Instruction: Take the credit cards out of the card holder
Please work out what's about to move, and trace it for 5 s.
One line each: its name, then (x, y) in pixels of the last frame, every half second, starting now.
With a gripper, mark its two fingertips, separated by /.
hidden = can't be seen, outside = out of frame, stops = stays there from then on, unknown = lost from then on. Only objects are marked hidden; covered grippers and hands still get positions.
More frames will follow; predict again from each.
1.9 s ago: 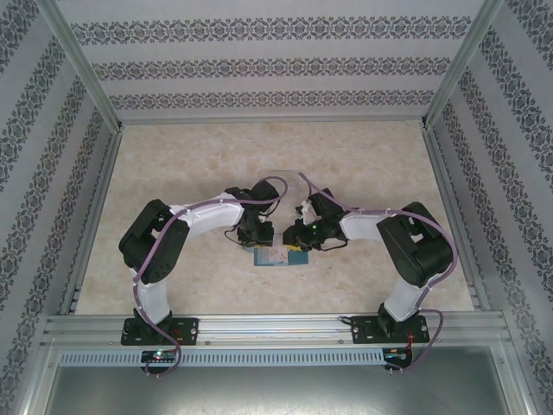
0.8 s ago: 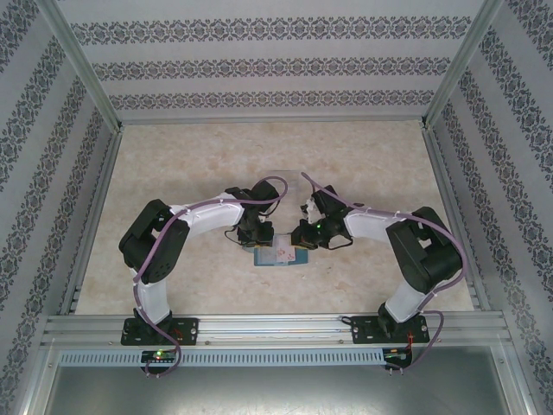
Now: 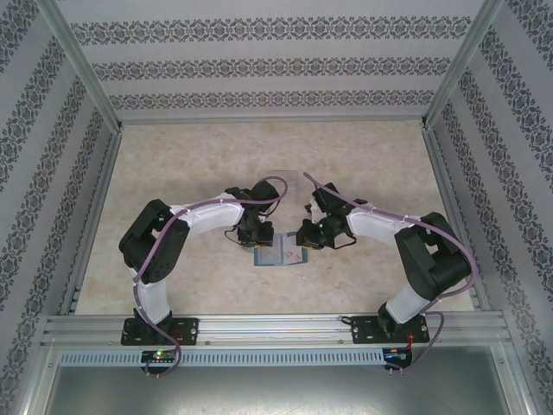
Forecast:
pink floral credit card: (294, 248) (290, 247) (290, 247) (290, 247) (290, 241) (289, 224) (289, 207) (288, 187) (284, 178) (282, 183) (281, 190)
robot's left gripper: (261, 247)/(267, 247) (261, 247)/(267, 247) (261, 247)/(267, 247) (261, 247)/(267, 247) (261, 246)/(267, 246) (252, 240)/(257, 239) (243, 241)/(248, 240) (241, 241)/(246, 239) (238, 237)/(243, 235) (234, 237)/(238, 235) (234, 237)/(238, 235)
robot's right gripper: (297, 245)/(300, 245) (291, 244)/(295, 245) (291, 244)/(295, 245) (292, 245)/(294, 246) (293, 243)/(294, 243) (292, 222)/(293, 222) (293, 207)/(293, 207) (293, 190)/(293, 189) (287, 180)/(287, 180) (285, 183)/(285, 183) (284, 193)/(284, 193)

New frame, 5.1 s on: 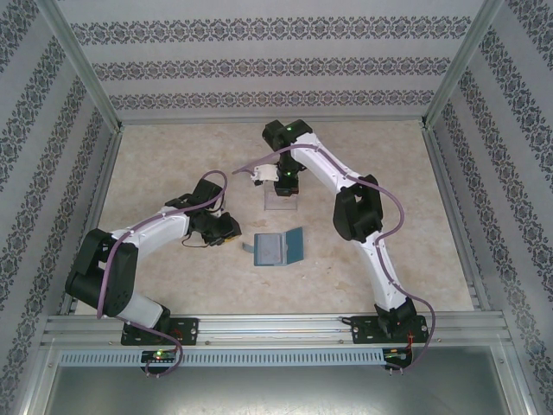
pink floral credit card: (281, 192) (282, 201) (282, 205) (282, 206) (282, 206) (282, 206) (282, 206) (282, 206) (282, 206) hidden hidden
robot's left gripper: (234, 237)/(238, 235) (233, 237)/(238, 234) (232, 236)/(237, 234) (233, 235)/(238, 232) (239, 227)/(244, 225) (254, 231)/(258, 230) (262, 238)/(264, 238) (256, 246)/(256, 246) (254, 250)/(254, 250) stops
robot's right gripper: (284, 195)/(284, 194) (284, 203)/(284, 203) (282, 206)/(282, 202) (280, 199)/(280, 192) (279, 187)/(283, 181) (289, 187)/(293, 187) (278, 209)/(282, 210) (274, 230)/(277, 231) (266, 238)/(269, 239) (263, 248)/(266, 248) (264, 247)/(272, 248)

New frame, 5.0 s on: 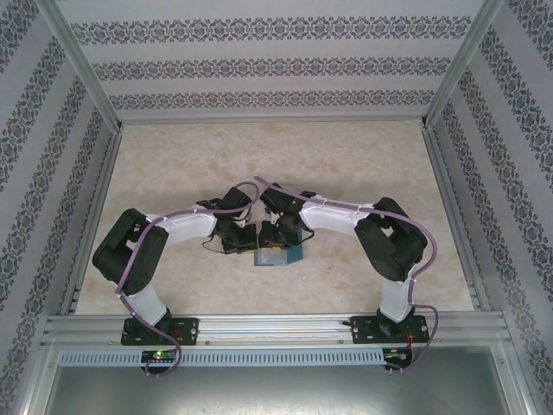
robot's left gripper: (254, 250)/(254, 250) (254, 250)/(254, 250) (254, 250)/(254, 250) (254, 250)/(254, 250) (254, 250)/(254, 250) (254, 250)/(254, 250) (254, 250)/(254, 250) (258, 240)/(258, 240) (265, 243)/(265, 243) (271, 245)/(271, 245) (269, 248)/(269, 248)
robot's right gripper: (264, 247)/(272, 248) (272, 247)/(284, 247) (279, 245)/(293, 244) (283, 245)/(286, 245) (284, 246)/(285, 246) (295, 247)/(299, 247) (302, 247)/(312, 247) (298, 237)/(309, 237) (277, 243)/(285, 245) (284, 248)/(290, 249) (283, 244)/(289, 245)

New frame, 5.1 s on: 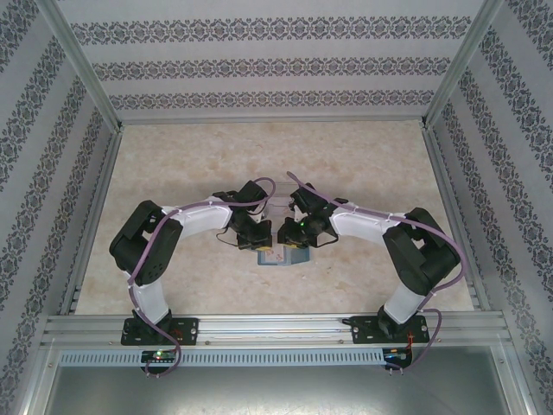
robot's right gripper: (280, 242)/(286, 244) (276, 243)/(282, 245) (280, 244)/(285, 246) (284, 244)/(289, 245) (287, 241)/(292, 243) (287, 242)/(293, 244) (284, 244)/(290, 246) (283, 245)/(288, 247) (284, 246)/(287, 247) (285, 244)/(285, 244) (291, 244)/(291, 244)

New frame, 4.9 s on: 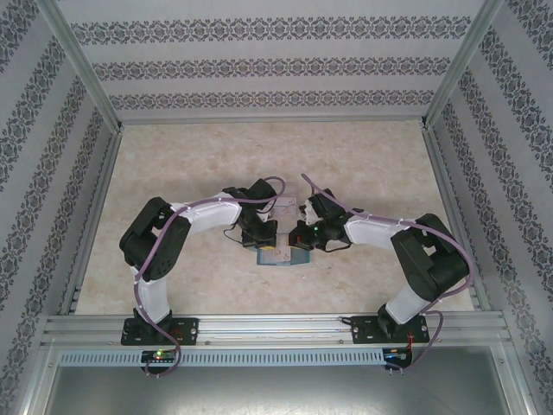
pink floral credit card: (282, 248) (288, 248) (293, 248) (292, 248) (292, 247) (292, 246) (293, 239) (292, 226) (292, 212) (289, 199) (283, 193)
robot's left gripper: (272, 248)/(272, 248) (272, 248)/(272, 248) (272, 248)/(272, 248) (272, 248)/(272, 248) (272, 248)/(272, 248) (272, 248)/(273, 248) (270, 242)/(271, 242) (262, 246)/(263, 246) (257, 248)/(258, 248) stops
robot's right gripper: (289, 244)/(289, 244) (296, 243)/(296, 243) (299, 244)/(300, 244) (296, 242)/(299, 243) (293, 246)/(295, 247) (294, 246)/(296, 247) (297, 240)/(298, 240) (299, 227)/(299, 227) (298, 222)/(298, 222) (294, 209)/(294, 208) (287, 196)/(288, 196)

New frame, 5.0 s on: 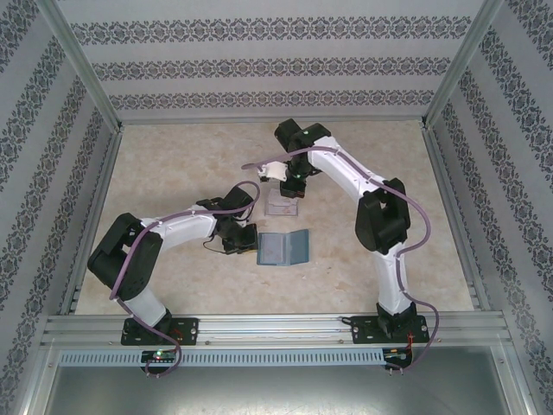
robot's left gripper: (254, 250)/(255, 249) (254, 249)/(255, 249) (254, 249)/(255, 249) (254, 249)/(255, 249) (255, 249)/(256, 249) (257, 245)/(258, 245) (262, 239)/(263, 238) (263, 243)/(264, 242) (261, 246)/(262, 246) stops
robot's right gripper: (287, 195)/(287, 195) (285, 194)/(285, 194) (287, 203)/(287, 202) (288, 205)/(288, 200) (290, 196)/(291, 190) (288, 187)/(291, 182) (289, 196)/(292, 195) (286, 220)/(289, 221) (277, 232)/(280, 233) (270, 240)/(271, 241) (267, 244)/(267, 244)

